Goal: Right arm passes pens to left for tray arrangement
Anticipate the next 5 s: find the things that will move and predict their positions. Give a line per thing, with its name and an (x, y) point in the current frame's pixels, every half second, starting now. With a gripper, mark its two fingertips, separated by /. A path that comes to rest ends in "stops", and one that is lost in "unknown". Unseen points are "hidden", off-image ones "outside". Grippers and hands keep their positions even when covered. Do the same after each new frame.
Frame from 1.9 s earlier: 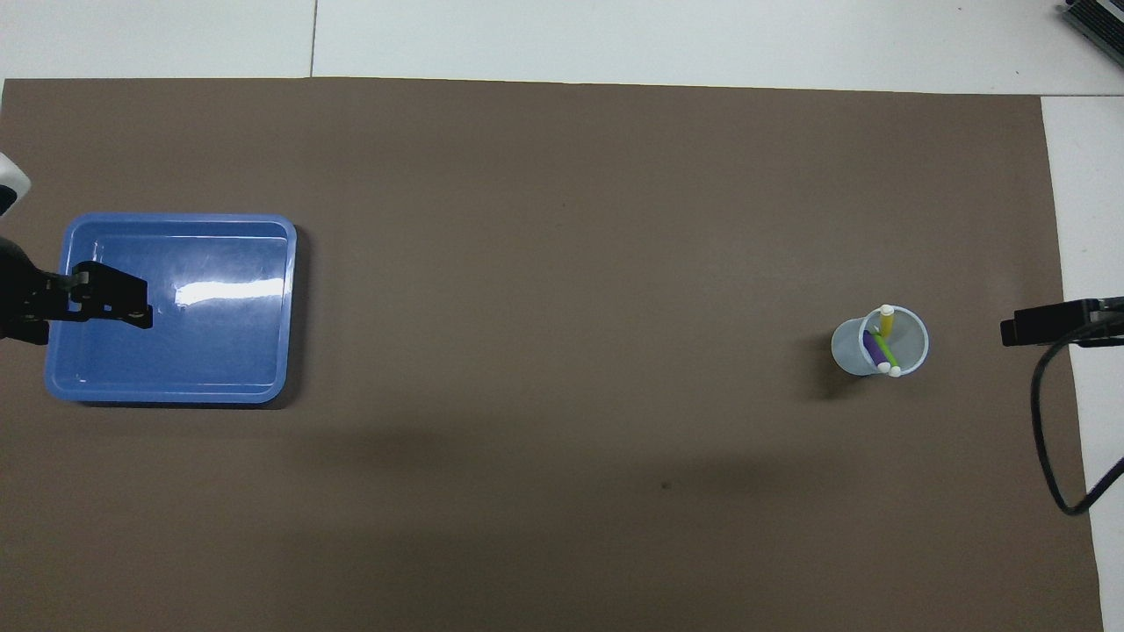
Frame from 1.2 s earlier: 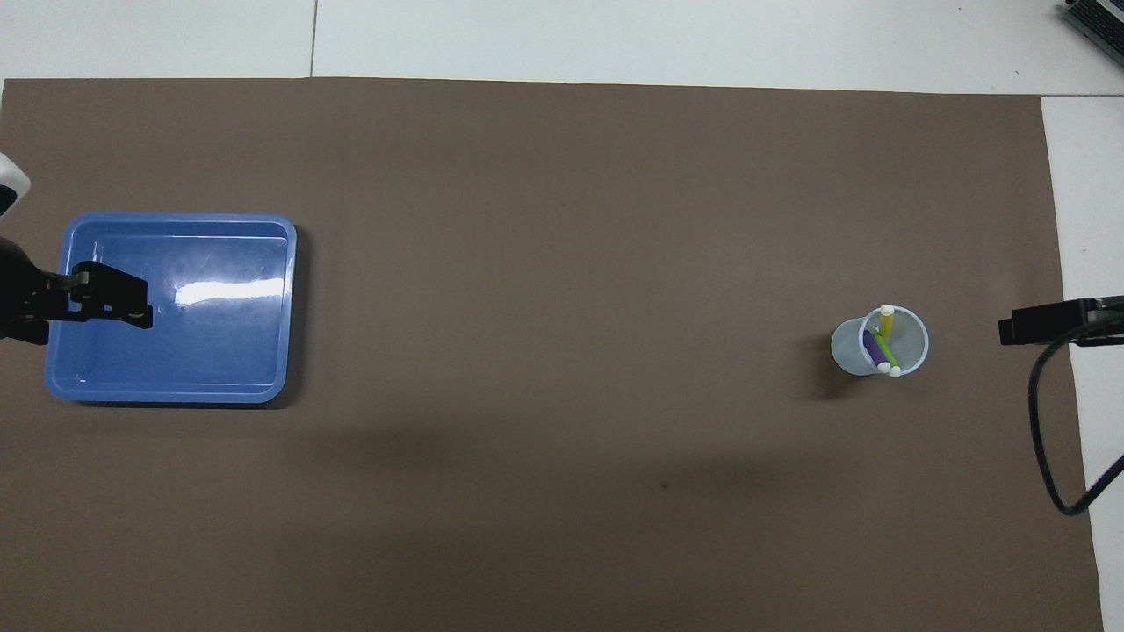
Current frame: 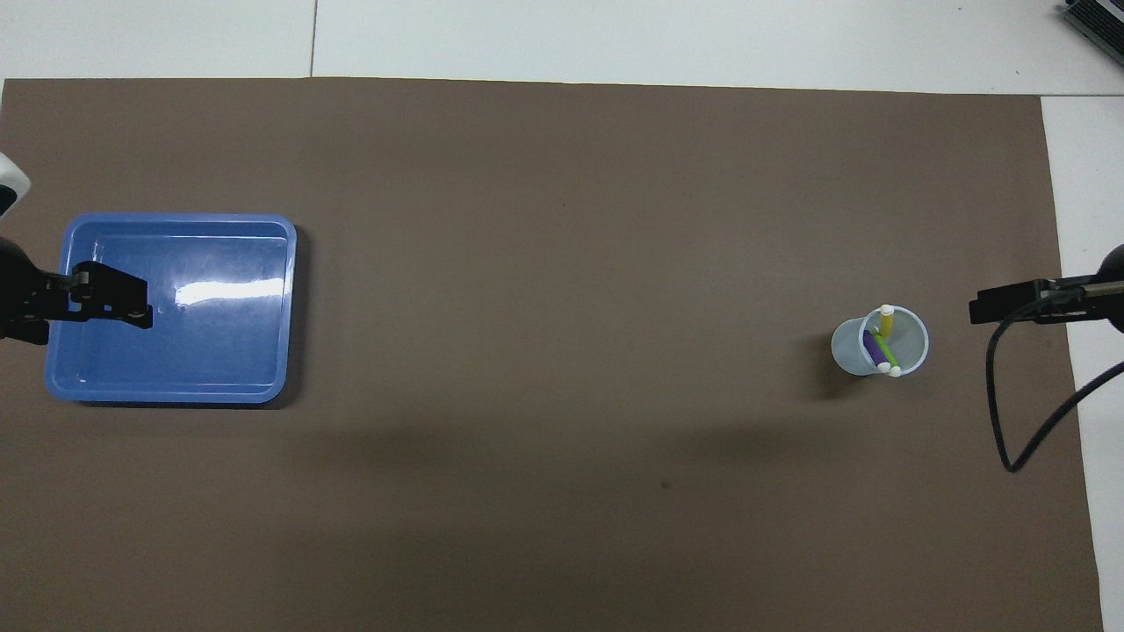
robot's right gripper: (1071, 308)/(978, 312) (1035, 300)/(947, 304) (987, 284)/(906, 291) (950, 271)/(875, 280) (926, 285)/(856, 293) (915, 302)/(847, 310) (907, 302)/(851, 309) (910, 316)/(858, 321) (904, 311)/(866, 315) (894, 312)/(878, 313) (895, 315)/(882, 316)

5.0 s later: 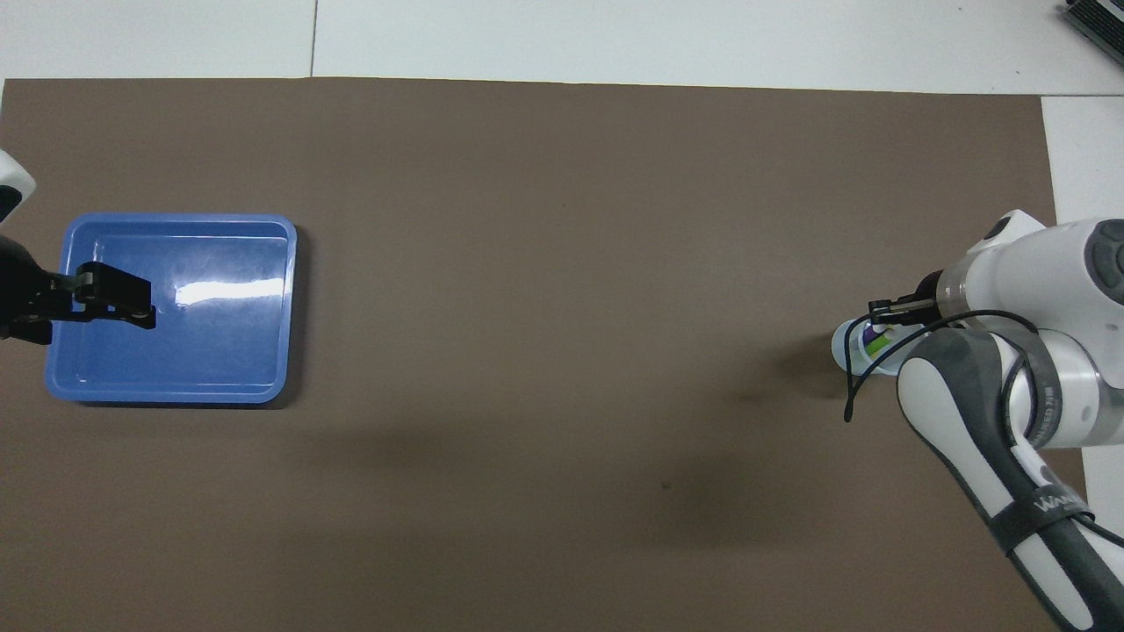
yellow pen: (882, 330) (896, 339) (930, 345) (947, 351) (909, 352) (842, 343) (772, 341) (685, 339) (630, 318) stops
purple pen: (875, 335) (887, 339) (896, 344) (903, 348) (903, 348) (903, 348) (903, 348) hidden hidden hidden hidden
robot's left gripper: (145, 316)/(46, 332) (150, 318)/(51, 332) (152, 317)/(53, 333) (189, 307)/(95, 348) (236, 298)/(166, 370) (313, 302)/(275, 392) (365, 284)/(373, 376) (472, 291)/(504, 381) (553, 295)/(600, 385) (589, 292)/(644, 379) (605, 282)/(647, 358)
robot's right gripper: (894, 315)/(881, 316) (916, 309)/(903, 310) (946, 314)/(931, 315) (989, 315)/(973, 317) (952, 319)/(938, 317) (890, 314)/(879, 307) (825, 315)/(815, 305) (741, 315)/(732, 304) (690, 303)/(683, 289) stops

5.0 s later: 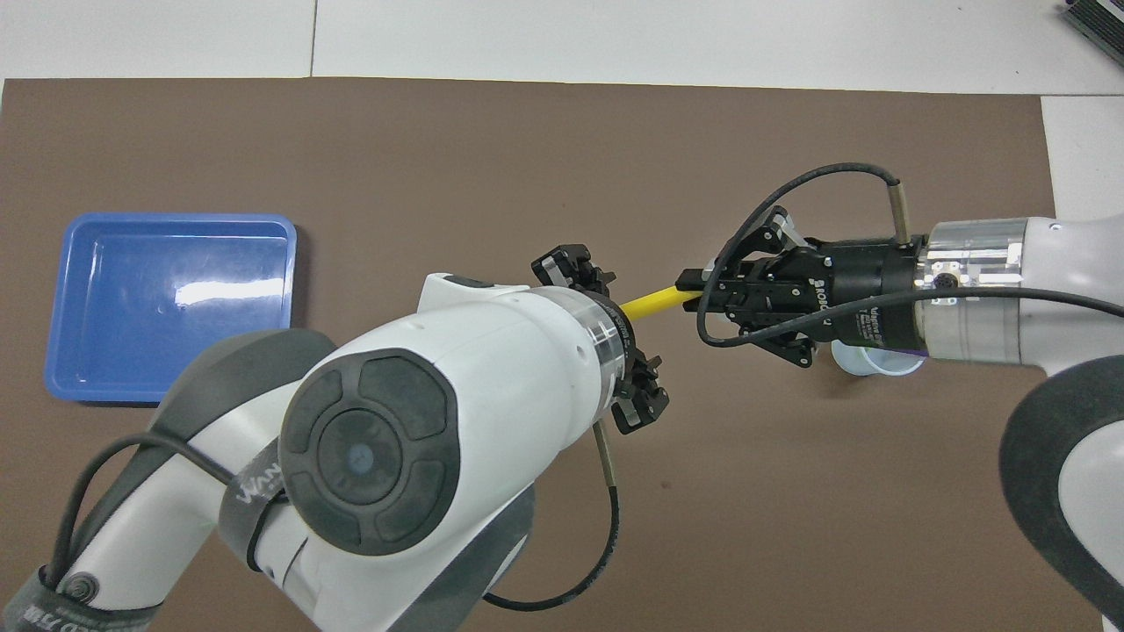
yellow pen: (629, 312) (628, 313) (627, 319) (630, 323) (632, 325) (646, 329) (656, 335) (591, 291) (473, 243) (330, 229) (196, 269)
robot's left gripper: (605, 281)/(648, 358) (615, 301)/(651, 374) (615, 311)/(638, 360) (616, 319)/(623, 336) (617, 316)/(624, 333) (630, 327)/(637, 344) (634, 331)/(640, 348) (573, 282)/(578, 299) (465, 234)/(467, 251) (317, 213)/(315, 229) (186, 249)/(178, 262)
robot's right gripper: (686, 301)/(680, 286) (686, 301)/(680, 286) (683, 308)/(677, 293) (683, 313)/(677, 298) (685, 311)/(678, 296) (702, 334)/(673, 272) (756, 337)/(700, 303) (859, 300)/(790, 305) (905, 271)/(833, 294) (911, 256)/(843, 284) (902, 244)/(839, 272)

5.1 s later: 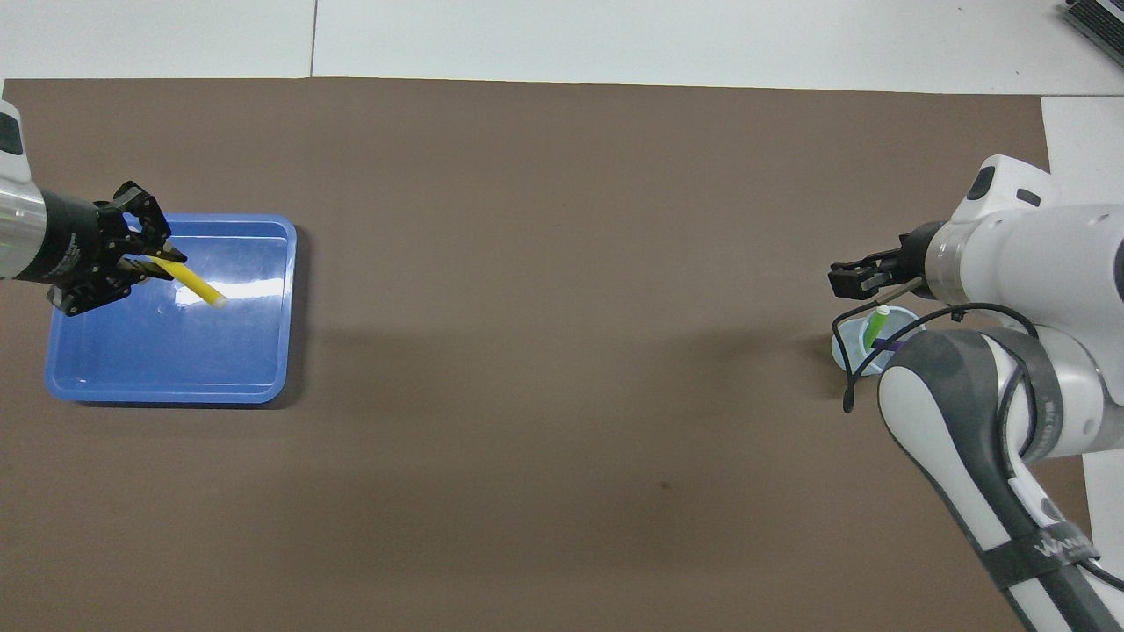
yellow pen: (183, 274) (138, 317) (80, 323) (76, 312) (85, 322) (116, 318) (119, 315) (131, 316) stops
green pen: (875, 328) (875, 328) (875, 328) (875, 328) (875, 333) (875, 340) (876, 341) (890, 342) (910, 344) (927, 337) (900, 334)
purple pen: (903, 348) (903, 348) (903, 348) (903, 348) (903, 348) (903, 348) (903, 349) (903, 349) (903, 348) (887, 349) (876, 349)
robot's left gripper: (176, 254)/(167, 267) (137, 292)/(124, 300) (83, 314)/(69, 315) (87, 300)/(73, 299) (88, 315)/(75, 315) (120, 309)/(109, 311) (124, 306)/(112, 307) (138, 302)/(94, 308) (147, 297)/(94, 305) (183, 276)/(118, 300) (242, 263)/(182, 305)
robot's right gripper: (900, 244)/(837, 271) (899, 258)/(839, 283) (899, 283)/(842, 306) (898, 293)/(852, 313) (896, 302)/(857, 319) (885, 310)/(868, 317) (883, 311)/(871, 316) (900, 306)/(888, 311) (923, 303)/(910, 308) (951, 292)/(937, 299) (934, 291)/(919, 294)

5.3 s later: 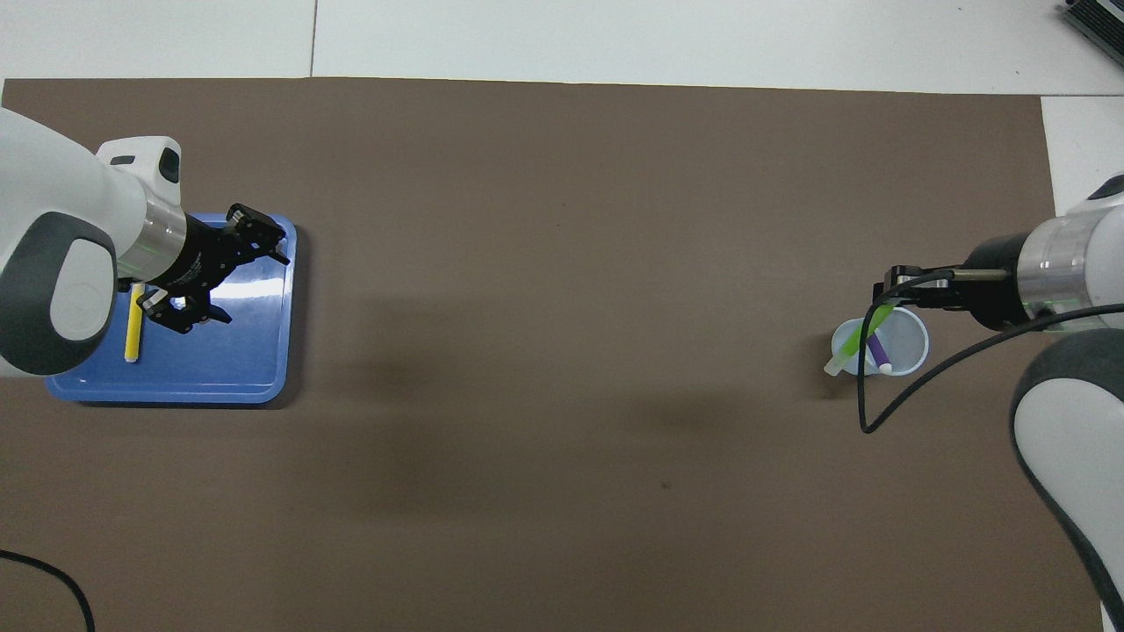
green pen: (859, 337) (770, 342) (719, 332) (646, 329) (637, 330) (638, 328) (638, 328) (636, 330) (632, 332) (634, 338) (640, 343)
robot's left gripper: (277, 258)/(223, 311) (353, 246)/(326, 318) (393, 241)/(394, 320) (477, 268)/(497, 351) (558, 315)/(592, 399) (591, 292)/(636, 376) (604, 296)/(637, 360) (606, 318)/(626, 361) (608, 326)/(623, 359) (615, 336)/(621, 352) (618, 338)/(624, 355)
robot's right gripper: (893, 296)/(879, 295) (811, 311)/(800, 303) (768, 313)/(760, 300) (696, 321)/(691, 306) (686, 325)/(682, 309) (685, 325)/(681, 309) (685, 325)/(680, 310) (682, 327)/(677, 311) (680, 329)/(676, 314) stops

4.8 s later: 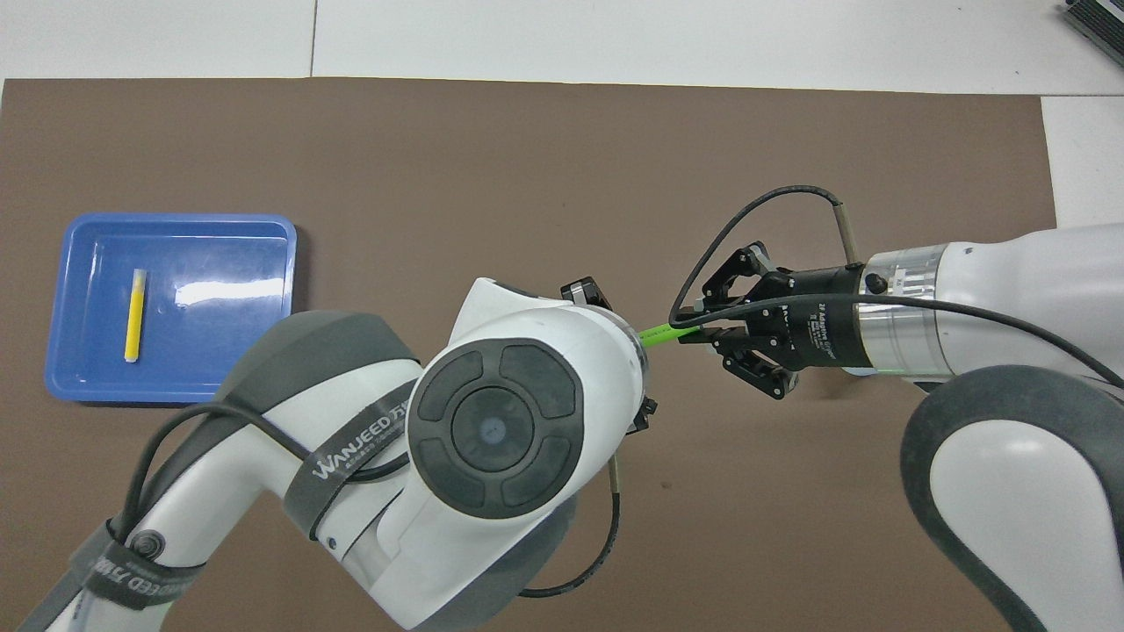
green pen: (636, 341) (643, 345) (554, 302) (385, 262) (236, 281) (135, 310) (138, 305) (156, 310) (174, 315) (185, 322) (188, 323)
robot's left gripper: (615, 336)/(621, 352) (622, 342)/(628, 359) (543, 296)/(547, 313) (368, 248)/(367, 263) (216, 261)/(208, 274) (120, 287)/(106, 292) (148, 291)/(134, 291) (169, 297)/(156, 296) (183, 303)/(170, 303) (191, 309)/(165, 309) (169, 300)/(128, 301)
robot's right gripper: (683, 335)/(679, 319) (686, 354)/(671, 306) (708, 373)/(672, 294) (792, 359)/(729, 319) (851, 335)/(776, 332) (899, 303)/(823, 323) (914, 300)/(840, 326) (910, 306)/(840, 330) (904, 310)/(841, 332) (898, 320)/(838, 341) (902, 342)/(843, 363)

